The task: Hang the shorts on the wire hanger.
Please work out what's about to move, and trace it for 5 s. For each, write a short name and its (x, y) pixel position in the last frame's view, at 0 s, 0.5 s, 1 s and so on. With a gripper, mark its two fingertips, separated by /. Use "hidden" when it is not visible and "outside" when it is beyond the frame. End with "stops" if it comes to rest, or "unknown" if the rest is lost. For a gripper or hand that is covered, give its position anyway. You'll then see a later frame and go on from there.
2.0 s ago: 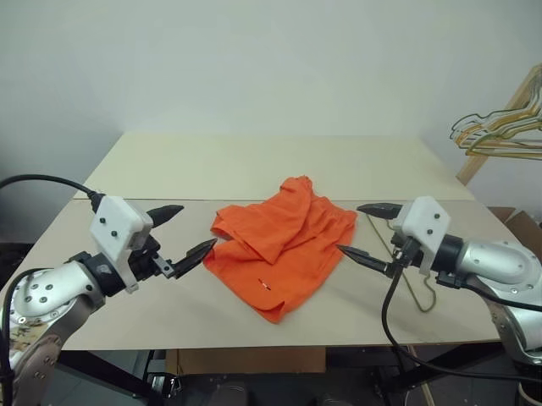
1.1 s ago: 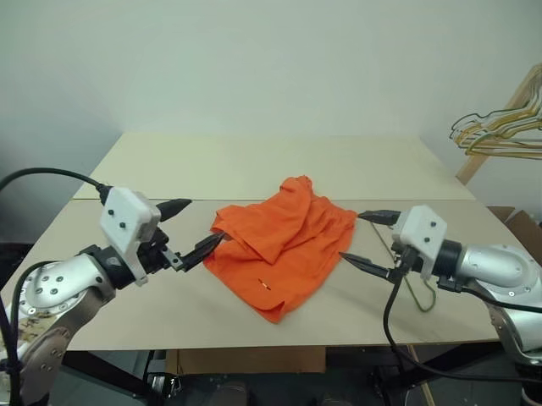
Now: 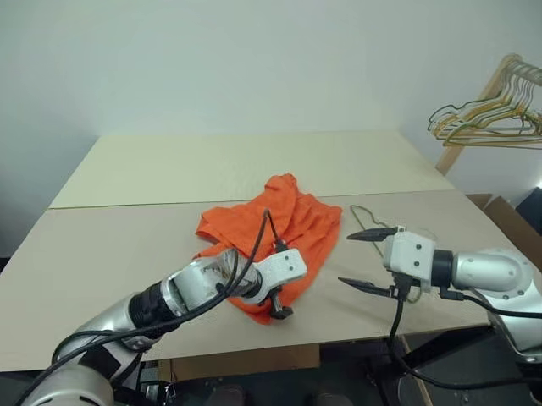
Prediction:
orange shorts: (268, 244) (263, 245) (250, 237) (243, 238) (237, 239) (249, 263) (246, 204) (253, 78) (250, 137) (242, 203) (234, 251)
olive wire hanger: (393, 250) (389, 249) (395, 250) (394, 248) (393, 247) (392, 247) (394, 246) (386, 243) (376, 239) stops
left gripper: (276, 286)/(292, 312) (280, 296)/(284, 300) (221, 280)/(222, 284) (209, 277)/(210, 282) (196, 274)/(197, 279) (184, 287)/(184, 292) (185, 159)/(186, 164) (178, 35)/(179, 41) (184, 135)/(184, 141) (185, 249)/(185, 255) (187, 326)/(186, 339)
right gripper: (346, 238)/(338, 278) (346, 235)/(337, 277) (339, 229)/(334, 266) (324, 238)/(322, 260) (309, 246)/(310, 254) (336, 276)/(339, 285) (320, 151)/(321, 157) (338, 56)/(336, 61) (324, 143)/(324, 149) (317, 218)/(320, 224) (320, 268)/(323, 279)

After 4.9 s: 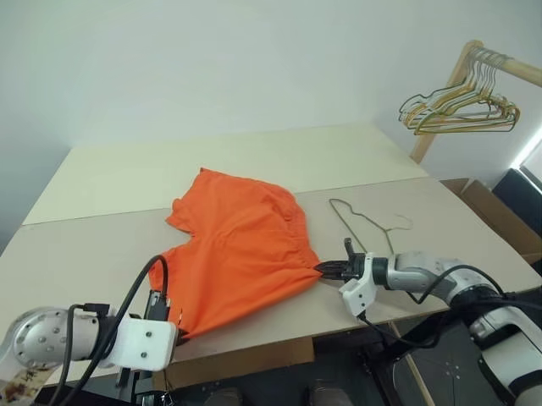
orange shorts: (233, 249) (238, 261) (239, 267) (235, 270) (228, 272) (226, 273) (226, 273) (230, 271) stops
olive wire hanger: (372, 239) (376, 241) (376, 242) (371, 240) (360, 240) (341, 225) (308, 188) (277, 172) (266, 171) (265, 179) (260, 200)
left gripper: (189, 333)/(188, 339) (182, 296)/(178, 339) (202, 230)/(215, 275) (224, 201)/(250, 239) (229, 206)/(254, 244) (224, 196)/(248, 233) (209, 169)/(234, 203) (213, 183)/(232, 216) (225, 211)/(231, 228) (224, 225)/(225, 229) (216, 236)/(217, 241)
right gripper: (314, 267)/(318, 273) (341, 272)/(347, 300) (383, 255)/(370, 284) (403, 253)/(383, 274) (394, 265)/(386, 274) (380, 245)/(380, 249) (363, 195)/(363, 199) (342, 163)/(342, 167) (335, 154)/(334, 158) (333, 161)/(332, 173) (325, 180)/(324, 211)

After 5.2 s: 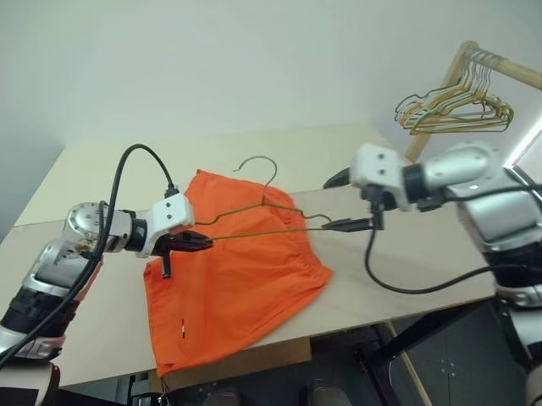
olive wire hanger: (258, 209) (264, 209) (275, 210) (340, 228) (388, 260) (377, 259) (365, 257) (347, 256) (335, 255) (331, 244) (331, 223)
left gripper: (213, 241)/(213, 245) (216, 241)/(216, 245) (212, 234)/(214, 245) (211, 213)/(218, 252) (233, 221)/(241, 260) (231, 224)/(238, 264) (229, 226)/(236, 266) (224, 226)/(231, 267) (220, 226)/(227, 267) (218, 224)/(225, 266) (219, 221)/(225, 263)
right gripper: (323, 188)/(321, 227) (309, 220)/(308, 239) (321, 239)/(320, 244) (372, 278)/(370, 282) (399, 313)/(398, 317) (388, 315)/(387, 318) (378, 313)/(376, 317) (365, 310)/(364, 313) (353, 309)/(351, 313) (348, 297)/(347, 300) (347, 274)/(347, 277)

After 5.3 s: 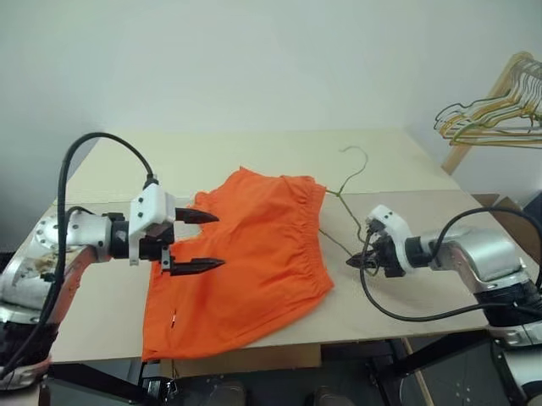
orange shorts: (236, 264) (214, 274) (204, 282) (201, 288) (201, 286) (200, 285) (203, 281) (204, 282) (204, 282) (229, 281) (255, 283)
olive wire hanger: (331, 211) (279, 202) (264, 210) (266, 207) (262, 204) (260, 207) (260, 195) (265, 180) (264, 181) (252, 192) (252, 217)
left gripper: (219, 219)/(225, 262) (234, 165)/(236, 209) (242, 189)/(225, 226) (227, 200)/(222, 230) (218, 201)/(225, 219) (213, 207)/(223, 223) (213, 200)/(225, 217) (217, 188)/(230, 205) (216, 189)/(229, 206) (204, 197)/(218, 215) (197, 214)/(210, 231)
right gripper: (347, 260)/(346, 263) (321, 241)/(320, 244) (318, 242)/(317, 245) (319, 240)/(318, 244) (316, 241)/(316, 244) (349, 221)/(339, 246) (380, 229)/(367, 261) (319, 271)/(301, 283) (274, 267)/(272, 271) (306, 255)/(305, 259) (332, 251)/(330, 255)

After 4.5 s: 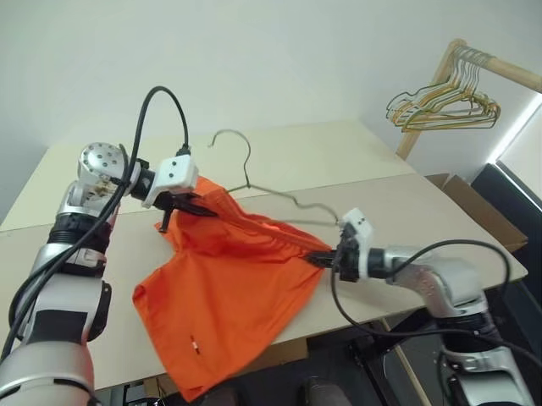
orange shorts: (229, 281) (255, 283) (255, 286) (250, 285) (249, 285) (250, 286) (249, 288) (250, 287) (252, 286) stops
olive wire hanger: (252, 192) (252, 217) (249, 226) (255, 227) (255, 228) (255, 228) (256, 226) (261, 227) (266, 229) (269, 228) (271, 228)
left gripper: (204, 197)/(218, 215) (197, 214)/(210, 231) (198, 225)/(208, 242) (208, 222)/(218, 238) (208, 222)/(218, 238) (207, 222)/(217, 238) (211, 216)/(218, 235) (208, 217)/(209, 238) (204, 221)/(198, 243) (199, 223)/(197, 240) (194, 229)/(196, 240)
right gripper: (306, 255)/(305, 259) (332, 251)/(330, 255) (329, 246)/(326, 255) (323, 234)/(313, 262) (292, 200)/(280, 231) (261, 212)/(253, 228) (255, 221)/(252, 226) (260, 223)/(258, 227) (266, 225)/(264, 229) (269, 224)/(268, 228) (271, 223)/(269, 228)

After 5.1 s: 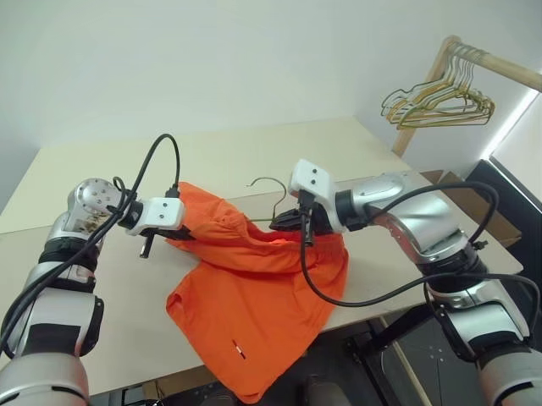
orange shorts: (256, 286) (258, 286) (259, 287) (260, 287) (269, 283) (278, 273) (288, 268) (294, 266) (295, 260) (294, 263) (295, 265)
olive wire hanger: (271, 228) (277, 234) (284, 246) (288, 252) (293, 249) (297, 219) (305, 205) (308, 200) (307, 184) (305, 193) (302, 196)
left gripper: (191, 231)/(196, 239) (191, 223)/(196, 230) (188, 212)/(191, 219) (181, 209)/(184, 215) (183, 212)/(185, 218) (188, 222)/(188, 230) (192, 207)/(192, 228) (225, 185)/(222, 222) (259, 185)/(253, 221) (268, 193)/(255, 228) (242, 198)/(244, 227)
right gripper: (271, 223)/(269, 228) (279, 228)/(278, 233) (289, 240)/(288, 245) (296, 249)/(294, 253) (301, 244)/(299, 248) (299, 216)/(298, 220) (306, 203)/(304, 207) (308, 198)/(306, 202) (305, 182)/(303, 186) (302, 191)/(301, 195) (301, 195)/(299, 199)

